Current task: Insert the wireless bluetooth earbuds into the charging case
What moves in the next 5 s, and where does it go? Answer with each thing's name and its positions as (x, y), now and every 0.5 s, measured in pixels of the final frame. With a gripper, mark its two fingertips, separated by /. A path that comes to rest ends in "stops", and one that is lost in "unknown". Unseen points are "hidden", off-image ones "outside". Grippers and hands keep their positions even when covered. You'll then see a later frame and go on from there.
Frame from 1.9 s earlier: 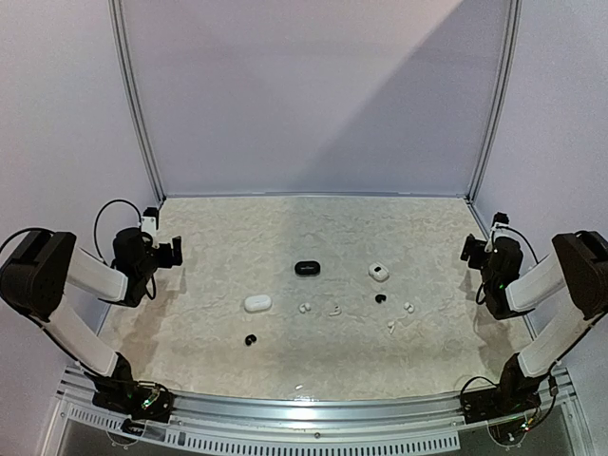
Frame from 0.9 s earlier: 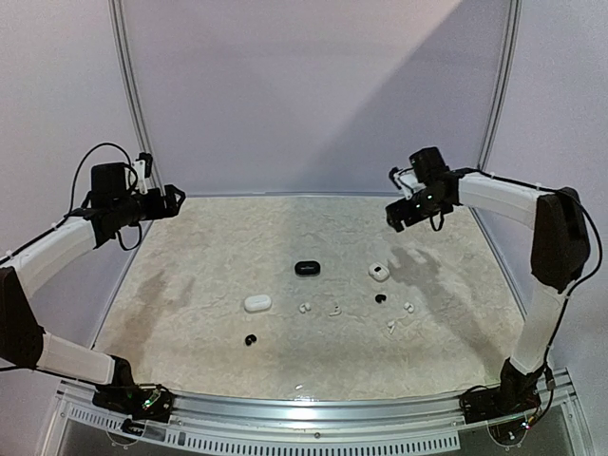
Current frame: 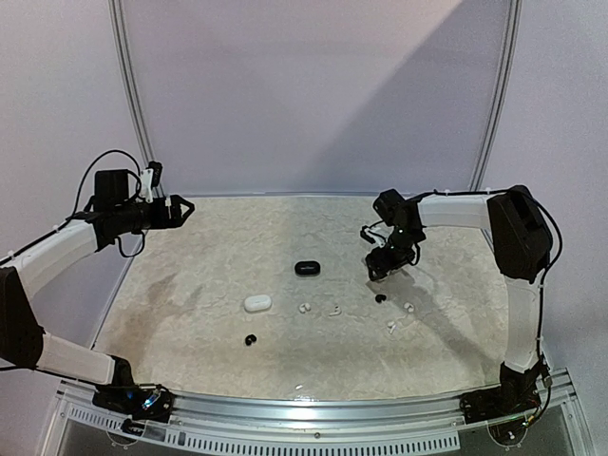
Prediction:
rounded white charging case: (378, 272) (339, 239) (299, 207) (267, 180) (265, 179) (264, 179) (264, 185) stops
robot's left gripper: (167, 210)/(193, 207) (178, 205)/(202, 204) (221, 163)/(237, 171) (253, 173)/(259, 183) (261, 177)/(264, 181) (257, 181)/(259, 187) (257, 188)/(257, 196) stops
robot's right gripper: (372, 278)/(390, 267) (368, 278)/(380, 269) (288, 200)/(298, 181) (266, 191)/(274, 169) (262, 188)/(270, 165) (257, 200)/(273, 153) (262, 204)/(266, 186) (264, 206)/(265, 198) stops

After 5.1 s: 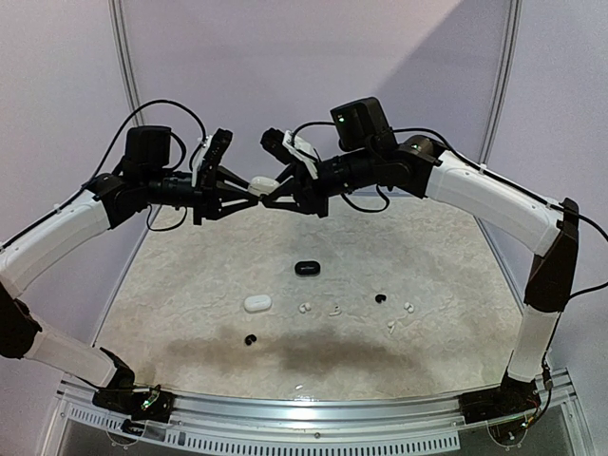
rounded white charging case: (264, 187) (263, 191) (262, 198) (261, 206) (259, 214) (261, 202) (247, 199) (240, 226) (237, 235) (238, 240) (240, 242)
robot's left gripper: (256, 193)/(256, 199) (256, 194)/(255, 202) (250, 200)/(249, 211) (248, 214)/(247, 225) (252, 218)/(252, 226) (254, 206)/(255, 213) (245, 205)/(249, 210) (235, 243)/(240, 249) (230, 246)/(236, 252) (234, 249)/(239, 255) (236, 251)/(241, 258)
robot's right gripper: (266, 202)/(268, 194) (264, 207)/(270, 186) (263, 209)/(268, 190) (260, 201)/(266, 181) (259, 202)/(268, 182) (252, 190)/(265, 166) (305, 145)/(330, 145) (333, 243)/(360, 246) (341, 292)/(367, 292) (377, 316)/(400, 313) (382, 321)/(402, 319)

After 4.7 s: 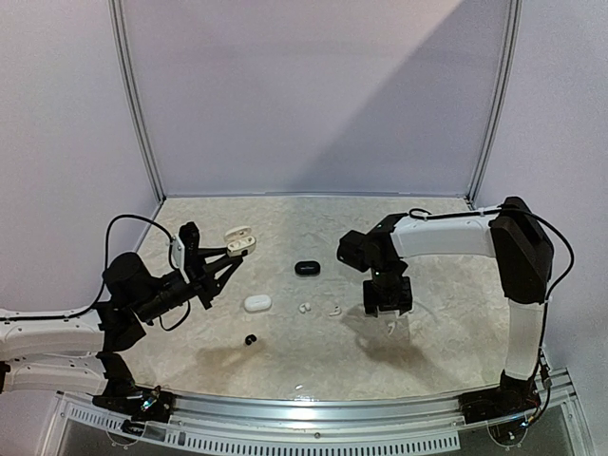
rounded white charging case: (240, 242) (240, 242) (241, 243) (241, 243) (241, 241) (237, 231) (233, 227) stops
robot's left gripper: (236, 251)/(241, 258) (236, 252)/(241, 258) (237, 252)/(242, 259) (237, 252)/(242, 259) (237, 252)/(242, 259) (235, 245)/(240, 252) (230, 234)/(236, 240) stops
robot's right gripper: (378, 314)/(401, 312) (383, 322)/(399, 320) (384, 323)/(396, 322) (386, 325)/(395, 324) (385, 318)/(392, 317) (305, 204)/(312, 201) (228, 190)/(234, 183) (231, 206)/(237, 199) (236, 209)/(242, 203) (237, 209)/(243, 203) (236, 215)/(242, 208)

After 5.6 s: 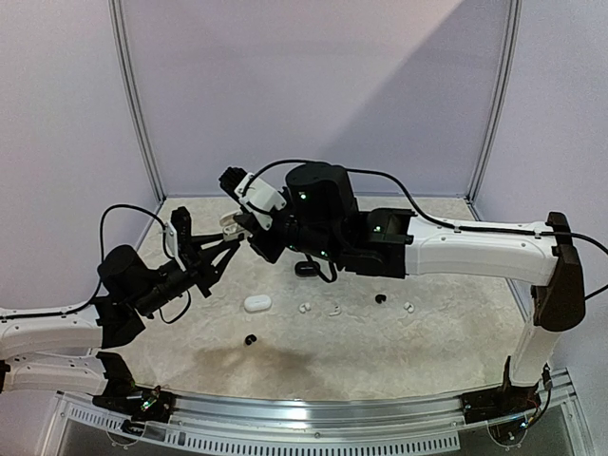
rounded white charging case: (235, 227) (235, 227) (235, 227) (235, 227) (235, 226) (238, 229) (245, 235) (249, 238) (252, 239) stops
white stemmed earbud: hidden hidden hidden (235, 222) (235, 226) (240, 228) (249, 230) (253, 233) (255, 237) (256, 239) (256, 242)
robot's left gripper: (232, 236)/(237, 242) (232, 236)/(237, 242) (232, 236)/(237, 241) (232, 236)/(237, 241) (232, 236)/(237, 241) (231, 235)/(236, 241) (238, 242)/(242, 248) (248, 249)/(251, 255) stops
robot's right gripper: (238, 217)/(243, 211) (236, 219)/(242, 210) (236, 221)/(243, 210) (236, 221)/(244, 211) (232, 223)/(247, 205) (235, 224)/(253, 202) (249, 209)/(261, 198) (250, 227)/(257, 220) (252, 230)/(259, 223) (257, 231)/(263, 226) (266, 235)/(273, 228)

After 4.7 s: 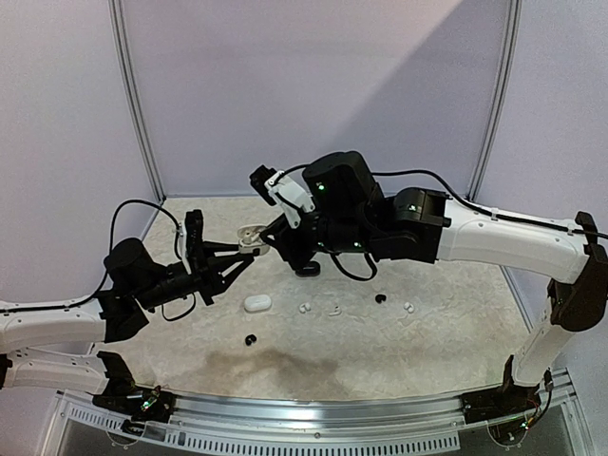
rounded white charging case: (254, 241) (254, 241) (253, 239) (251, 237) (249, 236) (249, 236) (253, 230) (261, 218) (268, 211) (271, 216) (273, 220)
white stemmed earbud: (256, 240) (256, 242) (255, 239) (253, 236) hidden hidden hidden hidden (266, 208) (268, 213) (269, 217)
robot's left gripper: (248, 249)/(251, 255) (248, 249)/(251, 256) (247, 247)/(251, 253) (246, 245)/(249, 250) (245, 244)/(249, 250) (245, 244)/(249, 249) (245, 244)/(249, 250) (254, 236)/(256, 242) (262, 212)/(259, 222) (265, 221)/(261, 232) (269, 224)/(265, 234)
robot's right gripper: (263, 236)/(269, 230) (265, 236)/(274, 228) (262, 227)/(270, 219) (249, 214)/(272, 198) (242, 233)/(261, 220) (243, 234)/(257, 226) (245, 234)/(252, 229) (257, 199)/(262, 194) (271, 195)/(271, 187) (274, 194)/(273, 185) (274, 208)/(273, 198)

